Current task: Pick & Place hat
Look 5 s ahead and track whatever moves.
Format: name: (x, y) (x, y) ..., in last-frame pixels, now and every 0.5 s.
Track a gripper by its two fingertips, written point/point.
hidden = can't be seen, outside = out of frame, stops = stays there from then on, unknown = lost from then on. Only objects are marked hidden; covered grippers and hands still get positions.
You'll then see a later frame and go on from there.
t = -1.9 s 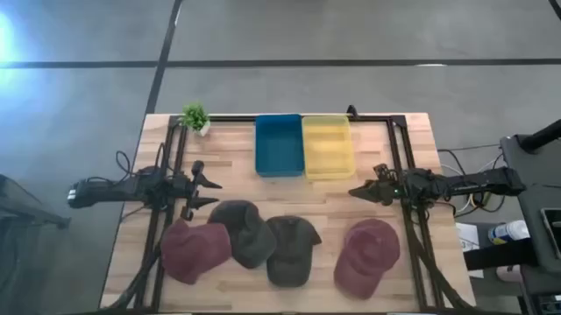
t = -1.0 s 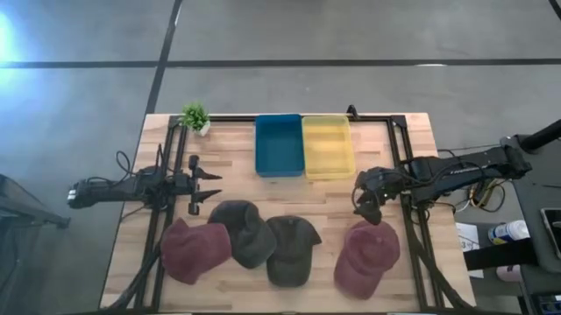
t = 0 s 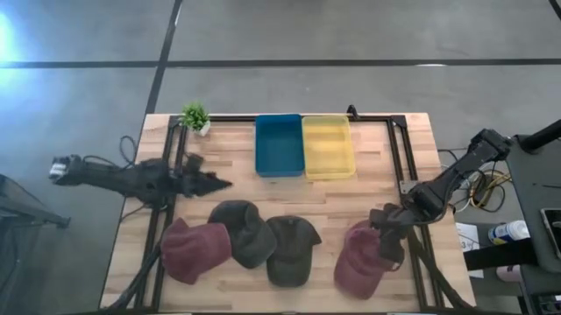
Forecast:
maroon baseball cap: (366, 258) (364, 262) (364, 262) (364, 260) (365, 260) (365, 260) (367, 258) (369, 256) (371, 256) (358, 241) (339, 194)
robot's left gripper: (240, 191)/(238, 193) (290, 218)/(291, 222) (311, 260)/(314, 267) (331, 274)/(331, 286) (340, 281)/(339, 293) (341, 274)/(341, 284) (350, 260)/(351, 271) (361, 258)/(362, 270) (362, 256)/(362, 263) (350, 237)/(350, 238) (321, 192)/(321, 192)
robot's right gripper: (379, 251)/(380, 239) (381, 267)/(383, 256) (376, 251)/(379, 239) (369, 244)/(375, 234) (369, 247)/(377, 238) (372, 255)/(378, 245) (368, 262)/(374, 252) (368, 266)/(372, 255) (367, 271)/(369, 259) (370, 251)/(372, 239) (374, 201)/(378, 188)

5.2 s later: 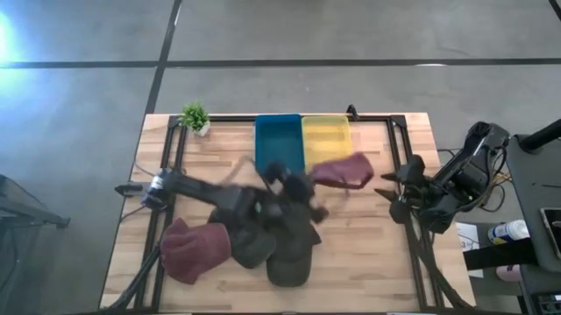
maroon baseball cap: (338, 173) (329, 152) (339, 174) (334, 179) (329, 184) (327, 185) (326, 178) (323, 170) (319, 179) (322, 188) (332, 195)
robot's left gripper: (315, 170)/(315, 170) (307, 151)/(307, 151) (318, 166)/(318, 166) (329, 183)/(329, 183) (322, 199)/(322, 199) (304, 182)/(304, 182) (303, 180)/(303, 180) (302, 166)/(302, 166) (302, 183)/(302, 183) (309, 195)/(309, 195) (315, 191)/(315, 191)
robot's right gripper: (375, 189)/(380, 177) (370, 191)/(376, 182) (367, 198)/(371, 189) (360, 202)/(365, 192) (354, 197)/(361, 189) (356, 200)/(363, 192) (360, 196)/(367, 188) (356, 207)/(362, 197) (356, 201)/(362, 193) (365, 181)/(372, 176) (358, 195)/(364, 191)

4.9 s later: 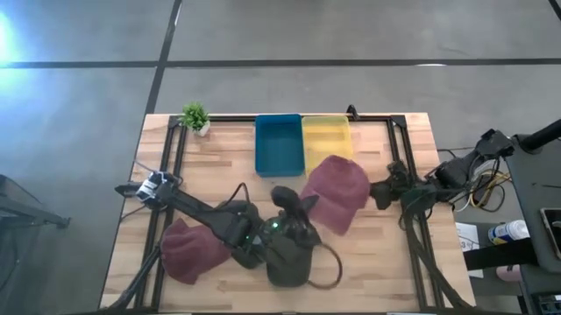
maroon baseball cap: (334, 193) (319, 203) (319, 211) (324, 216) (325, 219) (322, 223) (319, 227) (316, 224) (314, 222) stops
robot's left gripper: (317, 194)/(317, 194) (296, 195)/(296, 195) (301, 215)/(301, 215) (304, 210)/(304, 210) (305, 212)/(305, 212) (310, 220)/(310, 220) (302, 224)/(303, 224) (301, 226)/(302, 226) (299, 230)/(300, 230) (301, 230)/(302, 230) (306, 228)/(307, 228)
robot's right gripper: (361, 191)/(367, 187) (355, 205)/(361, 198) (354, 211)/(361, 204) (347, 217)/(352, 210) (335, 219)/(338, 211) (331, 216)/(336, 210) (321, 224)/(327, 219) (312, 215)/(318, 210) (317, 217)/(322, 210) (336, 225)/(339, 215) (319, 234)/(322, 224)

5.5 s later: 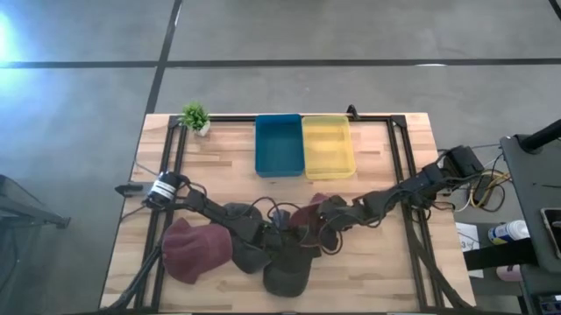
maroon baseball cap: (314, 220) (320, 217) (322, 209) (323, 199) (325, 194) (325, 194) (326, 193) (328, 191) (333, 186) (337, 184) (339, 182)
robot's left gripper: (305, 232)/(306, 232) (311, 231)/(312, 230) (318, 221)/(319, 221) (319, 210)/(320, 210) (316, 205)/(317, 206) (317, 204)/(318, 204) (317, 203)/(318, 203) (318, 201)/(319, 201) (317, 195)/(318, 196) (318, 192)/(319, 193) (316, 195)/(319, 198)
robot's right gripper: (314, 231)/(317, 221) (324, 228)/(327, 217) (332, 214)/(335, 202) (353, 192)/(358, 182) (354, 197)/(360, 191) (347, 184)/(352, 180) (343, 178)/(351, 176) (338, 177)/(343, 177) (337, 183)/(342, 185) stops

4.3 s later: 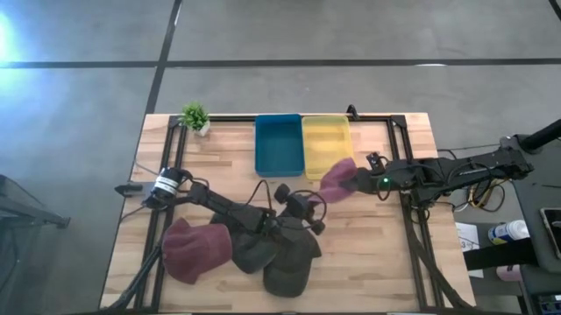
maroon baseball cap: (336, 183) (339, 186) (338, 175) (337, 163) (335, 153) (331, 148) (327, 143) stops
robot's left gripper: (318, 192)/(319, 193) (320, 191)/(321, 192) (302, 191)/(308, 196) (304, 220)/(309, 226) (299, 233)/(304, 238) (302, 214)/(307, 219) (300, 196)/(302, 198) (296, 178)/(297, 179) (296, 173)/(297, 174) stops
robot's right gripper: (338, 183)/(342, 185) (341, 184)/(341, 184) (341, 175)/(341, 175) (341, 166)/(341, 166) (333, 141)/(333, 141) (323, 139)/(323, 139) (319, 140)/(319, 140) (325, 137)/(326, 134) (331, 139)/(333, 132) (323, 132)/(326, 124) (339, 131)/(343, 123)

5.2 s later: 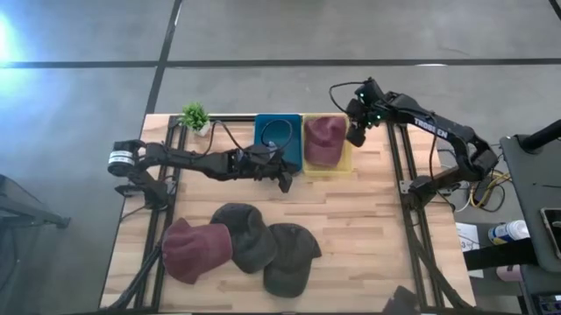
maroon baseball cap: (194, 249) (194, 249) (194, 249) (194, 249) (194, 249) (194, 249) (207, 249) (231, 249) (240, 248) (249, 247) (257, 232)
dark gray baseball cap: (245, 236) (245, 236) (245, 236) (245, 236) (245, 236) (245, 236) (256, 235) (276, 234) (285, 234) (287, 234) (289, 232)
dark gray baseball cap: (290, 259) (290, 259) (290, 259) (290, 259) (290, 259) (290, 259) (301, 259) (320, 259) (328, 258) stops
robot's left gripper: (299, 166)/(299, 167) (297, 167)/(297, 168) (275, 190)/(276, 191) (265, 195)/(266, 196) (226, 234)/(227, 235) (195, 250)/(196, 251) (200, 249)/(201, 251) (241, 240)/(242, 241) (236, 246)/(237, 247) (252, 241)/(252, 243) (255, 242)/(255, 243)
robot's right gripper: (349, 130)/(354, 121) (343, 145)/(349, 137) (343, 161)/(348, 153) (345, 191)/(349, 183) (343, 213)/(345, 204) (315, 226)/(317, 219) (288, 233)/(292, 226) (270, 231)/(275, 225) (265, 234)/(271, 229) (264, 238)/(267, 234) (269, 227)/(269, 227)

